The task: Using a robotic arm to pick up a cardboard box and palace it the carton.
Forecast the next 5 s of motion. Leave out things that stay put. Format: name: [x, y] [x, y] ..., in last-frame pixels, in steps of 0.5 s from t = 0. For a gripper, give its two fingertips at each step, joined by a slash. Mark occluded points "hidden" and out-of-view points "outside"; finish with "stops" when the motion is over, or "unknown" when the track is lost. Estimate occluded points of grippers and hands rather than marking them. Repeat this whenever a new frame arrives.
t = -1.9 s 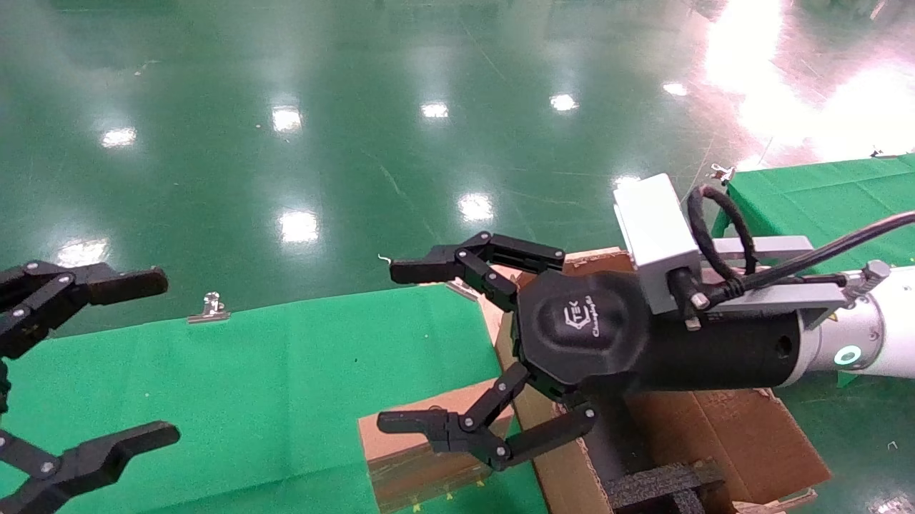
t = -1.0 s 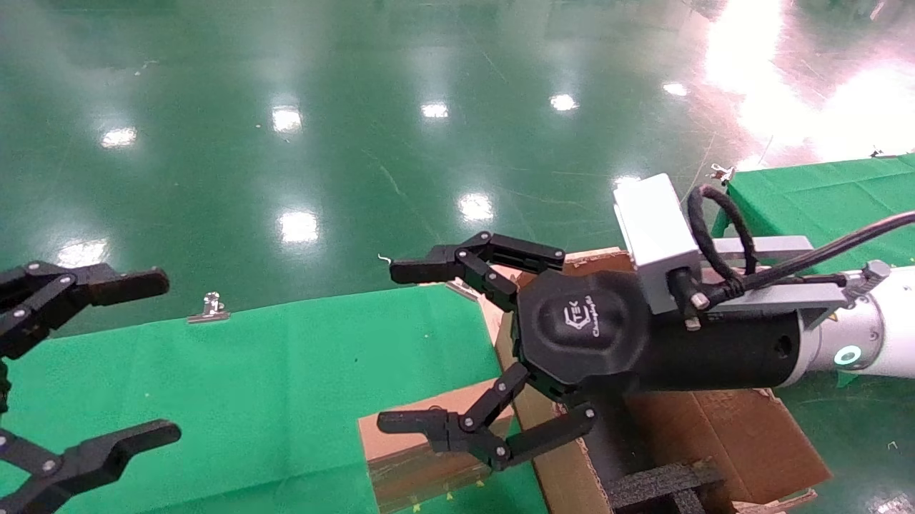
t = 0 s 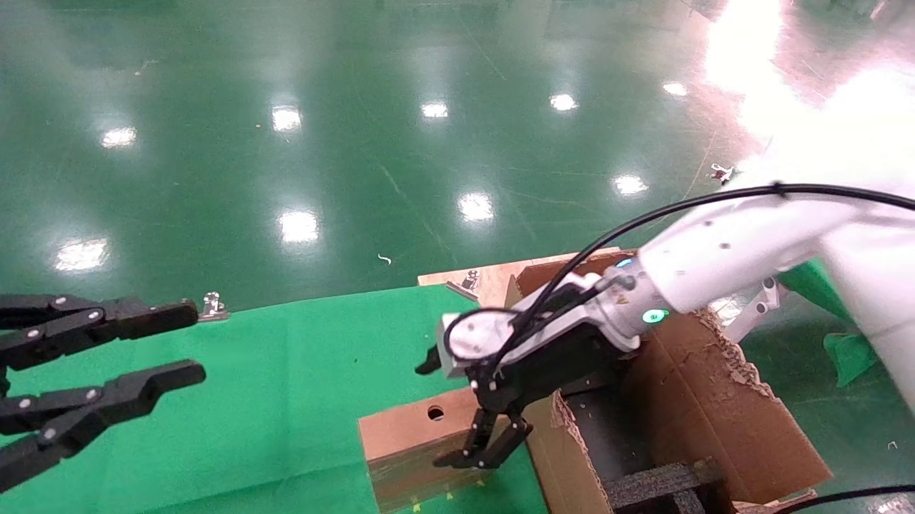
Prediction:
small brown cardboard box: [439, 444] [439, 444] [439, 444] [439, 444] [436, 454] [432, 310] [497, 228] [635, 289] [681, 313] [685, 313] [692, 322]
robot's left gripper: [124, 385]/[117, 320] [129, 360]/[126, 340] [128, 359]/[126, 340] [124, 384]/[116, 320] [108, 417]/[96, 301] [98, 430]/[86, 294] stops
robot's right gripper: [435, 447]/[421, 375] [468, 454]/[442, 392] [471, 453]/[444, 394] [465, 449]/[444, 402] [455, 431]/[444, 406] [458, 305]/[452, 287] [527, 220]/[524, 202] [665, 256]/[665, 239] [710, 306]/[712, 290] [697, 295]/[704, 283] [705, 304]/[717, 299]

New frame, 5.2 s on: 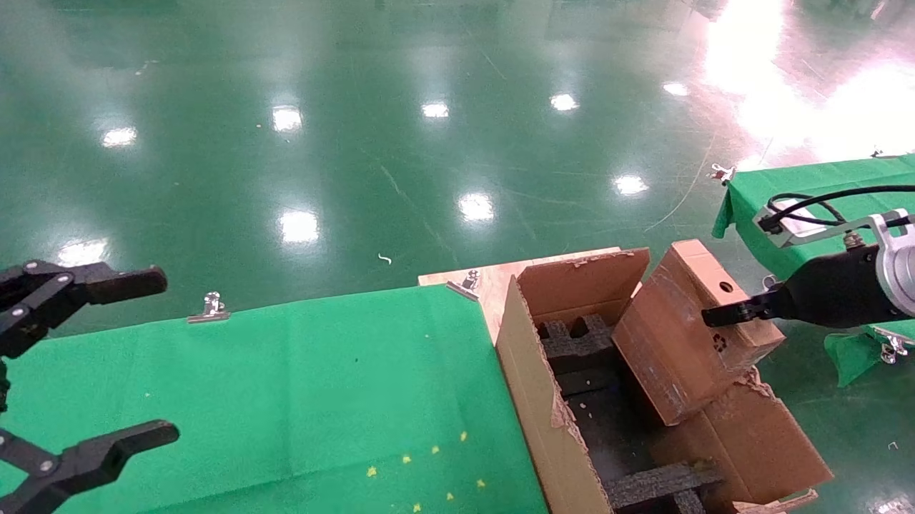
small brown cardboard box: [696, 330] [699, 332] [703, 340] [714, 353] [719, 364] [705, 373] [689, 380] [677, 388] [671, 400] stops
robot's right gripper: [707, 307]/[720, 304] [712, 313]/[725, 309] [713, 333]/[727, 330] [728, 345]/[741, 342] [731, 355]/[744, 353] [717, 360]/[728, 357] [694, 365]/[704, 362] [676, 380]/[685, 376] [665, 398]/[673, 394] [662, 401]/[671, 398] [658, 398]/[674, 391]

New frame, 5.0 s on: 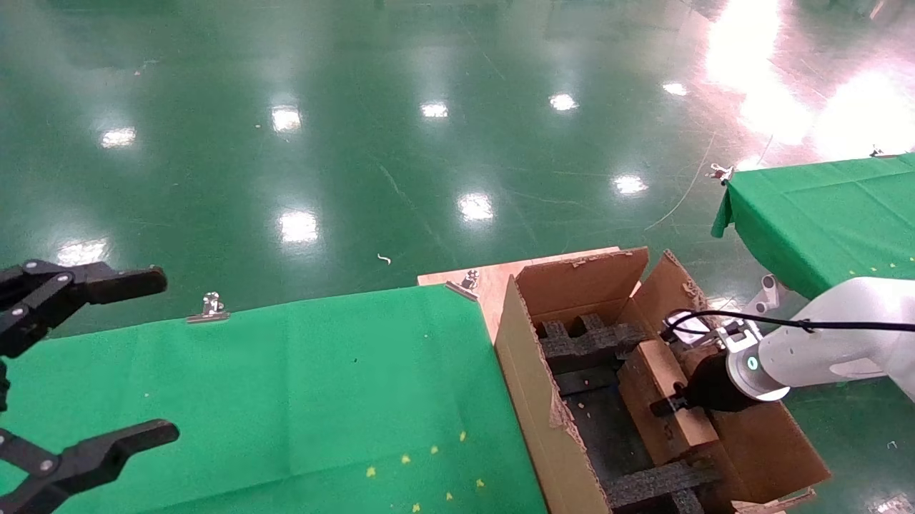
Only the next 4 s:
robot's right gripper: [658, 398]/[674, 391] [644, 354]/[675, 341] [588, 262]/[628, 250] [561, 239]/[602, 231] [516, 263]/[552, 246] [457, 296]/[486, 261] [415, 332]/[435, 270] [399, 377]/[408, 275] unknown

